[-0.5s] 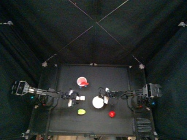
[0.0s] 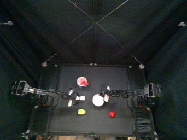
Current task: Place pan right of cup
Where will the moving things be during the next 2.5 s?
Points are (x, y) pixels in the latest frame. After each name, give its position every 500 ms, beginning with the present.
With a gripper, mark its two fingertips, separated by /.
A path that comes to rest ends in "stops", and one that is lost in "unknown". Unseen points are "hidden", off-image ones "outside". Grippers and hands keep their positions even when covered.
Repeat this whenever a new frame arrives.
small white pan: (98, 100) (101, 96) (104, 91) (106, 86) stops
right gripper: (99, 95)/(99, 94) (102, 91)/(103, 90) (106, 87)/(106, 86) (109, 84)/(109, 82) stops

